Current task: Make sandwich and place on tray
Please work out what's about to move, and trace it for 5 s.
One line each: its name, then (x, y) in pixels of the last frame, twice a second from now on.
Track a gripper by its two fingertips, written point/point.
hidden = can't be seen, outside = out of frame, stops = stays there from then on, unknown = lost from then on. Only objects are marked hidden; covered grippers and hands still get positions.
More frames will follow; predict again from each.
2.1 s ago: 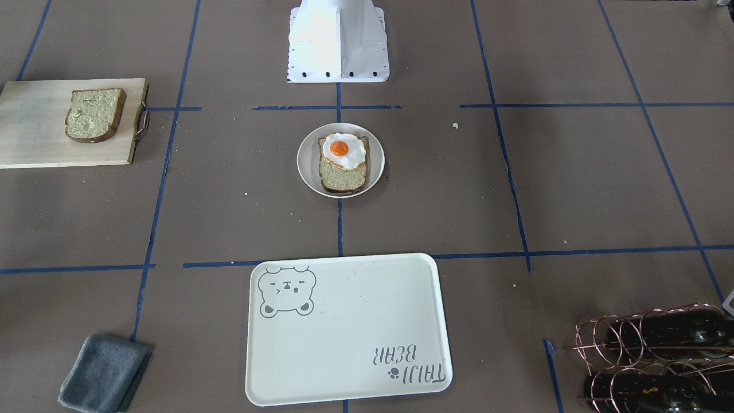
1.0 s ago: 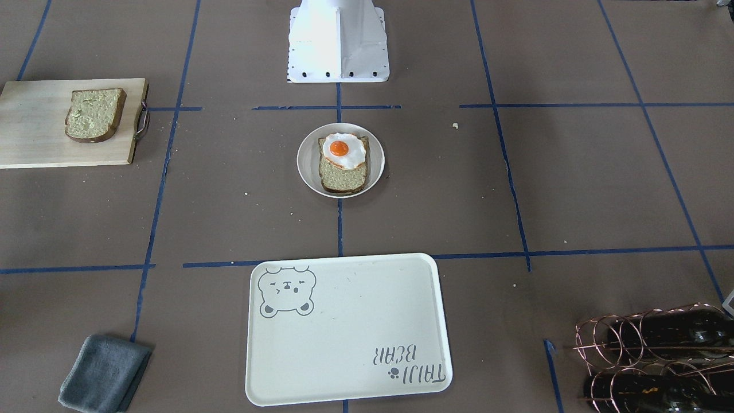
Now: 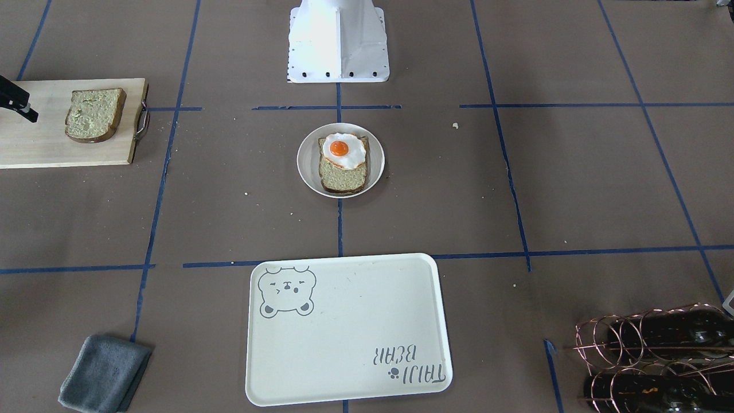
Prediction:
plain bread slice: (95, 115) (95, 115) (95, 115) (95, 115) (94, 114) (97, 114) (103, 113) (107, 113) (120, 118) (149, 125) (233, 138)
robot's right gripper: (34, 120)/outside (66, 117)/(30, 123) (70, 113)/(35, 121) (72, 112)/(42, 119) (86, 114)/(63, 120) (84, 116)/(74, 119) (84, 114)/(78, 116) (83, 111)/(81, 112) (81, 105)/(80, 106) (123, 125)/(122, 126) (222, 152)/(220, 153)

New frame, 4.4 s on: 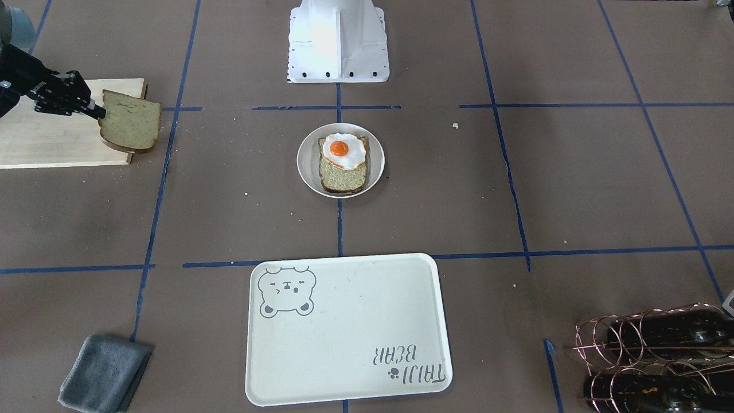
plain bread slice: (130, 122) (213, 135) (296, 149) (337, 154) (341, 153) stops
robot's left gripper: outside outside outside outside outside outside outside outside/(733, 116) (673, 140)/(640, 125) (517, 141)/(488, 133) (417, 144)/(395, 142)
robot's right gripper: (105, 116)/(103, 117) (199, 147)/(197, 148) (291, 153)/(289, 154) (322, 150)/(320, 151) (328, 147)/(326, 148) (326, 147)/(324, 148) (323, 149)/(321, 150) (330, 145)/(307, 152) (266, 157)/(239, 159) (164, 167)/(139, 167) (92, 161)/(65, 165)

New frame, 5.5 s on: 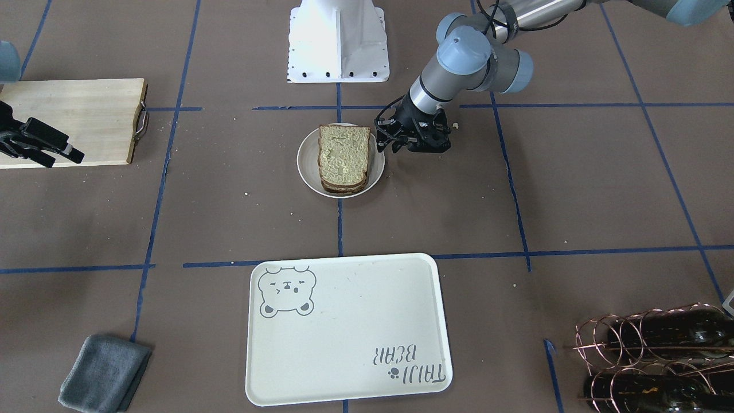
plain bread slice: (344, 156) (344, 156) (344, 156) (339, 163) (326, 189) (320, 244) (338, 298) (340, 304) stops
round white plate: (341, 161) (341, 161) (340, 161) (336, 168) (324, 195) (318, 249) (336, 302) (338, 310) stops
egg-topped bread slice: (343, 164) (343, 164) (343, 164) (339, 171) (327, 197) (323, 248) (339, 301) (341, 307) stops
robot's left gripper: (390, 152)/(375, 151) (382, 156)/(373, 156) (379, 160)/(373, 160) (372, 158)/(371, 158) (360, 156)/(359, 156) (347, 218)/(346, 219) (363, 272)/(361, 273) (365, 278)/(363, 279) (378, 268)/(370, 276) (434, 219)/(425, 223) (580, 183)/(562, 180)
robot's right gripper: (82, 160)/(55, 164) (82, 159)/(55, 163) (82, 158)/(55, 162) (83, 158)/(55, 161) (82, 157)/(55, 161) (77, 153)/(50, 157) (75, 148)/(49, 153) (75, 145)/(49, 150) (75, 145)/(49, 150) (70, 147)/(43, 152) (44, 153)/(14, 159)

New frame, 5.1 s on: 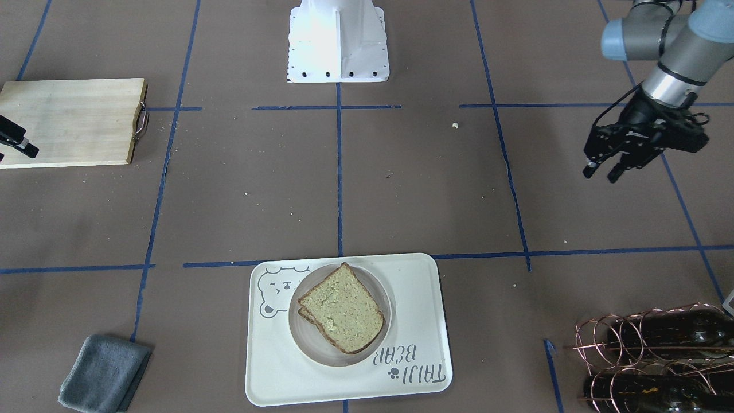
robot's left gripper: (604, 182)/(583, 178) outside/(730, 148) outside outside outside/(733, 135) outside outside outside outside outside outside
robot's right gripper: (37, 155)/(6, 160) outside outside outside outside outside outside outside outside outside outside

